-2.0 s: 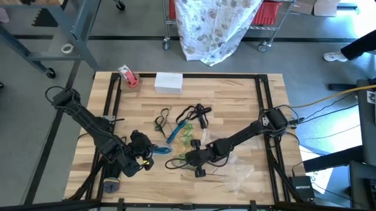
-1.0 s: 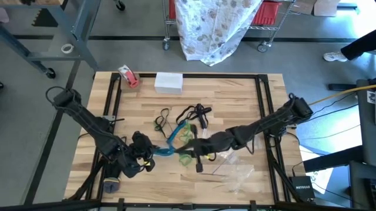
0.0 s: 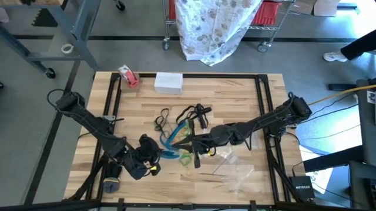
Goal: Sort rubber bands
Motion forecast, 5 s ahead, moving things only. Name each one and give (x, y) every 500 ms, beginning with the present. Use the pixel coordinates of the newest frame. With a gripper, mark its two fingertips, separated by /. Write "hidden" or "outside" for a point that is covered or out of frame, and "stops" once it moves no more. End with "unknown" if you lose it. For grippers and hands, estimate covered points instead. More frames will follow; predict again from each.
small clear zip bag with blue bands: (170, 154) (170, 154) (170, 154) (168, 150) stops
blue rubber band: (165, 142) (166, 151) (166, 152) (169, 148) (170, 151) (169, 152) (176, 156) (188, 163) (199, 166) stops
robot's left gripper: (166, 151)/(166, 151) (166, 150)/(166, 150) (166, 150)/(166, 150) (165, 146)/(165, 146) (166, 146)/(166, 146) (169, 146)/(169, 146) (168, 146)/(168, 146) (162, 144)/(162, 144) stops
robot's right gripper: (172, 147)/(172, 147) (172, 150)/(172, 150) (171, 153)/(171, 153) (176, 160)/(176, 160) (175, 154)/(175, 154) (170, 153)/(170, 153) (172, 150)/(172, 150) (188, 158)/(188, 158) (208, 169)/(208, 169) (210, 179)/(209, 171) (206, 175)/(206, 165)

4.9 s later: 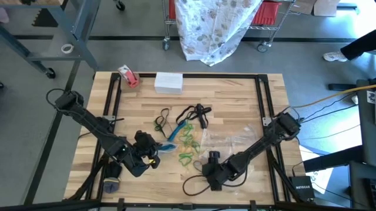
small clear zip bag with blue bands: (167, 147) (168, 148) (168, 149) (169, 151) (169, 153) (169, 155) (168, 153) (168, 149) stops
blue rubber band: (199, 166) (199, 166) (199, 166) (190, 164) (179, 162) (167, 159) (166, 156) (167, 152) (167, 149) (168, 147) (171, 149)
robot's left gripper: (162, 144)/(162, 144) (163, 144)/(163, 144) (164, 145)/(164, 145) (169, 150)/(169, 150) (171, 152)/(171, 152) (170, 153)/(170, 153) (169, 150)/(169, 150) (167, 148)/(167, 148) stops
robot's right gripper: (206, 176)/(206, 165) (204, 170)/(204, 167) (201, 165)/(201, 165) (172, 161)/(172, 161) (164, 159)/(164, 159) (172, 157)/(172, 157) (176, 154)/(175, 154) (174, 152)/(174, 152) (174, 144)/(174, 144) (173, 149)/(174, 143) (178, 152)/(177, 143)

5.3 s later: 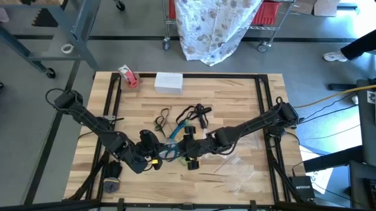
blue rubber band: (173, 152) (175, 161) (175, 159) (177, 155) (171, 156) (169, 155) (168, 149) (168, 144) (169, 143) (170, 145) (175, 147)
robot's right gripper: (179, 154)/(178, 145) (185, 160)/(183, 151) (188, 163)/(187, 154) (178, 166)/(177, 158) (170, 161)/(170, 158) (169, 150)/(169, 150) (167, 141)/(167, 141) (171, 137)/(171, 137) (174, 147)/(174, 147) (178, 151)/(178, 151) (181, 143)/(181, 143)

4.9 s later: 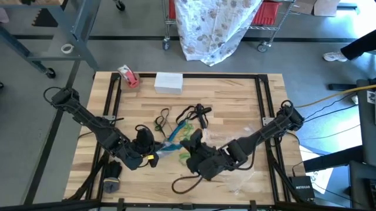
small clear zip bag with blue bands: (169, 148) (168, 149) (168, 149) (164, 142) stops
blue rubber band: (174, 147) (177, 148) (172, 144) hidden (189, 159) (187, 162) (186, 162) (185, 162) (184, 163) (183, 162) (182, 155)
robot's left gripper: (164, 145)/(164, 145) (165, 144)/(165, 144) (165, 144)/(165, 144) (160, 138)/(160, 138) stops
robot's right gripper: (181, 143)/(181, 142) (175, 147)/(175, 147) (168, 137)/(168, 137) (188, 155)/(188, 155) (192, 151)/(192, 151) (193, 158)/(194, 151) (195, 165)/(192, 155) (192, 159)/(189, 151) (191, 159)/(188, 152) (190, 158)/(190, 157) (190, 154)/(190, 154)

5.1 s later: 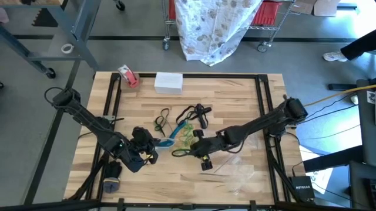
blue rubber band: (182, 153) (182, 150) (183, 156) (186, 158) (187, 160) (187, 161) (187, 161) (187, 161) (187, 161) (188, 159) (187, 157)
robot's right gripper: (190, 154)/(190, 153) (191, 153)/(191, 152) (191, 157)/(191, 155) (192, 159)/(191, 154) (194, 164)/(193, 159) (193, 164)/(193, 159) (193, 168)/(193, 162) (191, 168)/(191, 162) (190, 167)/(191, 161) (190, 162)/(190, 162) (192, 162)/(192, 161)

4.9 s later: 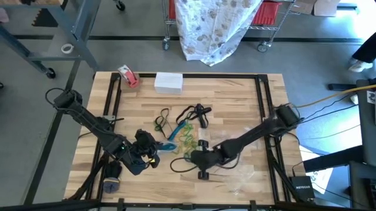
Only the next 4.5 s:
blue rubber band: (189, 157) (179, 155) (172, 150) stops
green rubber band: (184, 152) (187, 153) (189, 153) (190, 152) (191, 152) (194, 152) stops
robot's right gripper: (193, 162)/(193, 161) (186, 159)/(186, 159) (196, 149)/(196, 149) (193, 152)/(193, 152) (201, 158)/(201, 157) (208, 159)/(208, 154) (218, 162)/(218, 157) stops

